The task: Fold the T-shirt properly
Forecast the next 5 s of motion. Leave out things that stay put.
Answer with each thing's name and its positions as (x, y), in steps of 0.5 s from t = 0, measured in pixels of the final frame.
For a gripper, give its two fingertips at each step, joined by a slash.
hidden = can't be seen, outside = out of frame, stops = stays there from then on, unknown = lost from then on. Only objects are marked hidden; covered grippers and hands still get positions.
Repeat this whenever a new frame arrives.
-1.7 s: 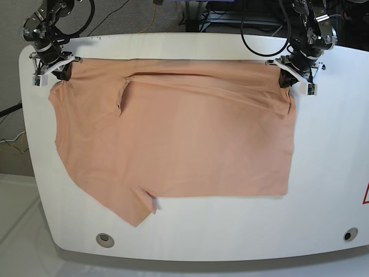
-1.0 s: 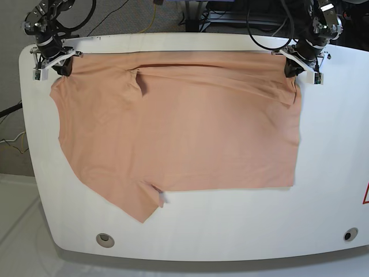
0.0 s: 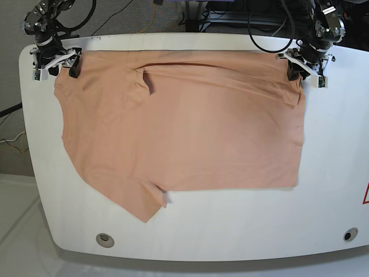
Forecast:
robot's left gripper: (301, 76)/(293, 76) (309, 85)/(291, 86) (311, 91)/(293, 92) (316, 108)/(297, 110) (331, 133)/(312, 134) (342, 150)/(323, 153) (334, 163)/(316, 166) (322, 164)/(305, 166) stops
robot's right gripper: (74, 73)/(57, 69) (76, 73)/(50, 69) (68, 86)/(40, 83) (65, 99)/(36, 95) (57, 118)/(28, 114) (66, 149)/(37, 148) (76, 165)/(49, 165) (83, 174)/(58, 172) (86, 182)/(62, 178) (91, 178)/(67, 175) (94, 168)/(70, 166)

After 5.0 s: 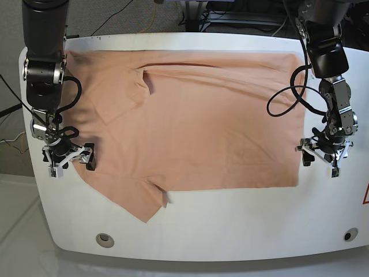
robot's left gripper: (325, 164)/(307, 165) (326, 171)/(309, 173) (327, 178)/(309, 180) (320, 179)/(302, 181) (319, 177)/(301, 179) (316, 170)/(299, 172) (312, 169)/(295, 173) (294, 171)/(277, 175) (291, 170)/(275, 174) (284, 170)/(284, 170) (290, 170)/(289, 170)
robot's right gripper: (94, 168)/(70, 166) (98, 167)/(74, 164) (107, 169)/(83, 167) (106, 168)/(91, 167) (100, 166)/(97, 166) stops

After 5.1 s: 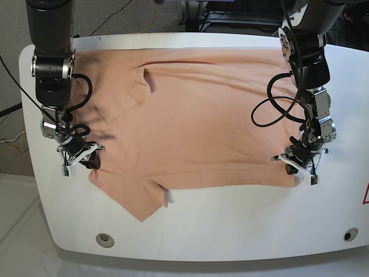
peach T-shirt: (184, 121) (189, 125) (189, 125) (183, 123) (181, 118) (181, 117) (180, 114) (178, 109) (179, 102) (181, 94) (177, 90)
robot's left gripper: (291, 173)/(291, 173) (296, 186)/(295, 186) (295, 185)/(295, 185) (288, 180)/(287, 180) (289, 181)/(288, 181) (298, 187)/(297, 187) (298, 179)/(297, 179) (298, 167)/(297, 167) (304, 158)/(303, 158) (305, 142)/(305, 142) (305, 123)/(304, 123)
robot's right gripper: (97, 165)/(94, 165) (97, 165)/(94, 165) (99, 164)/(97, 164) (93, 170)/(92, 170) (83, 166)/(82, 166) (78, 159)/(77, 159) (71, 151)/(70, 151) (64, 142)/(63, 143) (58, 127)/(56, 127) (66, 102)/(65, 102) (67, 85)/(66, 85)

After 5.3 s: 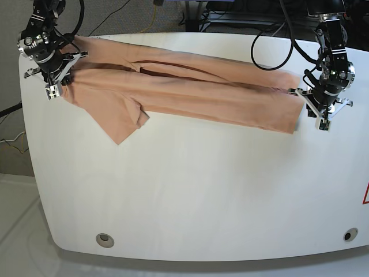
peach T-shirt: (175, 87) (170, 86) (170, 86) (170, 86) (169, 86) (169, 86) (169, 86) (167, 92) (174, 103) (184, 105) (184, 105)
robot's left gripper: (311, 117)/(310, 117) (309, 110)/(308, 110) (308, 109)/(307, 109) (310, 113)/(309, 112) (315, 130)/(314, 130) (294, 123)/(293, 123) (277, 114)/(277, 113) (275, 109)/(274, 109) (286, 109)/(286, 109) (302, 109)/(301, 109) (302, 115)/(301, 115)
robot's right gripper: (68, 83)/(66, 83) (69, 77)/(68, 77) (76, 75)/(63, 77) (82, 83)/(51, 89) (80, 85)/(50, 92) (75, 76)/(74, 76) (77, 75)/(76, 75) (78, 80)/(78, 80) (90, 98)/(90, 98) (96, 105)/(95, 105) (94, 105)/(94, 105)

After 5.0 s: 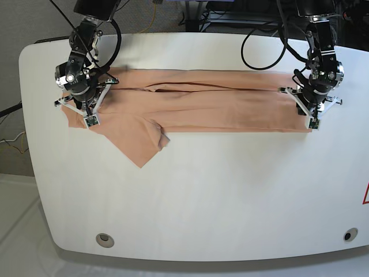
peach T-shirt: (184, 105) (184, 105) (184, 105) (184, 105) (184, 105) (184, 105) (184, 105) (184, 104) (182, 101) (179, 97) (178, 96)
robot's left gripper: (302, 115)/(301, 115) (310, 133)/(301, 132) (313, 124)/(297, 121) (318, 120)/(303, 118) stops
robot's right gripper: (94, 105)/(94, 105) (97, 129)/(65, 138) (118, 148)/(86, 159) (129, 151)/(100, 161) (140, 149)/(112, 157) (141, 147)/(113, 154) (144, 143)/(117, 150) (143, 140)/(126, 144) (136, 139)/(133, 140) (121, 134)/(119, 135) (105, 130)/(103, 131)

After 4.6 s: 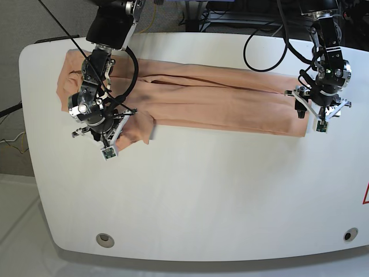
peach T-shirt: (179, 97) (178, 96) (178, 96) (177, 95) (174, 93) (172, 93) (178, 93) (184, 92) stops
robot's left gripper: (318, 121)/(302, 118) (317, 121)/(302, 118) (318, 121)/(302, 119) (318, 121)/(302, 119) (318, 121)/(302, 119) (318, 122)/(302, 119) (318, 121)/(302, 118) (319, 121)/(304, 119) (327, 124)/(311, 121) (328, 124)/(312, 121) (344, 122)/(329, 121)
robot's right gripper: (116, 136)/(114, 136) (103, 128)/(101, 128) (102, 110)/(99, 110) (101, 96)/(99, 97) (97, 90)/(95, 91) (99, 84)/(97, 85) (109, 83)/(83, 90) (110, 80)/(77, 89) (99, 84)/(91, 87) (102, 86)/(102, 86) (106, 78)/(105, 78)

